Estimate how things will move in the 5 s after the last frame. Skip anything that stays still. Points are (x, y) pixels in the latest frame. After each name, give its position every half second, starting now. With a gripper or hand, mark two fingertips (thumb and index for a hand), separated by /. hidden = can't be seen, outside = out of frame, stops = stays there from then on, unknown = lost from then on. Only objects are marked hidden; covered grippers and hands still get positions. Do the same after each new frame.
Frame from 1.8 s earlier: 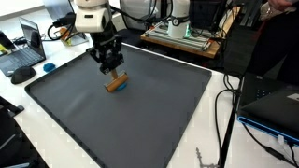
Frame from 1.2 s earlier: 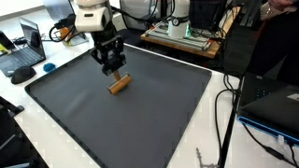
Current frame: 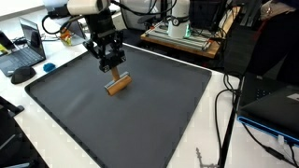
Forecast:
wooden hand roller: (117, 82) (117, 81) (116, 81) (116, 81) (115, 80) (114, 79) (113, 78) (110, 77) (110, 77) (111, 77) (114, 79)
human hand: outside outside (269, 5)/(263, 6) (263, 8)/(259, 11) (256, 8)/(254, 12) (254, 8)/(252, 13) (254, 8)/(252, 13) (262, 9)/(258, 12) (274, 7)/(269, 8) outside outside
gripper: (107, 65)/(116, 60) (106, 65)/(114, 60) (105, 66)/(114, 61) (105, 66)/(114, 62) (104, 66)/(113, 61) (103, 65)/(112, 61) (102, 64)/(111, 60) (100, 63)/(109, 59) (100, 64)/(109, 59) (102, 65)/(110, 60) (104, 65)/(112, 60)

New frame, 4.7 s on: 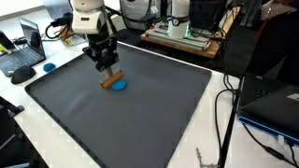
wooden hand roller: (111, 77) (115, 79) (117, 81) (118, 81) (118, 78) (116, 64) (115, 58) (116, 59) (116, 60) (114, 65) (115, 74)
gripper: (102, 65)/(110, 60) (106, 66)/(114, 61) (109, 68)/(117, 63) (110, 69)/(118, 63) (110, 65)/(118, 60) (103, 39)/(115, 37) (101, 34)/(113, 33) (106, 32)/(115, 34) (103, 37)/(112, 40) (102, 41)/(111, 44) (105, 54)/(112, 57)

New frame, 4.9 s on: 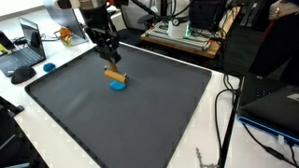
wooden hand roller: (115, 74) (114, 79) (114, 81) (114, 82) (115, 81) (117, 80) stops
gripper: (104, 53)/(112, 56) (104, 59)/(112, 63) (104, 62)/(112, 65) stops

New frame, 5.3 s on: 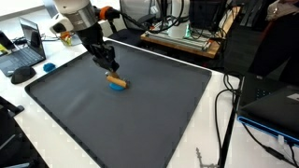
wooden hand roller: (117, 80) (112, 83) (108, 89) (107, 90) (108, 85) (116, 80) stops
gripper: (103, 63)/(111, 66) (100, 65)/(107, 68) (97, 70)/(104, 73) (95, 71)/(102, 74) (97, 63)/(105, 66) (106, 60)/(114, 63) (109, 60)/(116, 63) (108, 61)/(115, 64) stops

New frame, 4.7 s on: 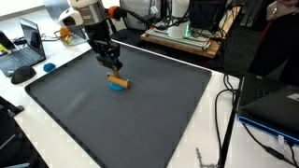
wooden hand roller: (118, 80) (118, 80) (117, 81) (117, 81) (116, 81) (115, 82) (114, 83) (110, 88) (104, 90) (101, 79) (107, 54)
gripper: (107, 62)/(114, 65) (106, 62)/(114, 65) (106, 63)/(114, 65) (105, 63)/(113, 66) (105, 63)/(112, 66) (104, 64)/(111, 67) (103, 65)/(111, 67) (99, 69)/(107, 72) (94, 72)/(102, 75) (90, 57)/(99, 60) (99, 29)/(110, 31)

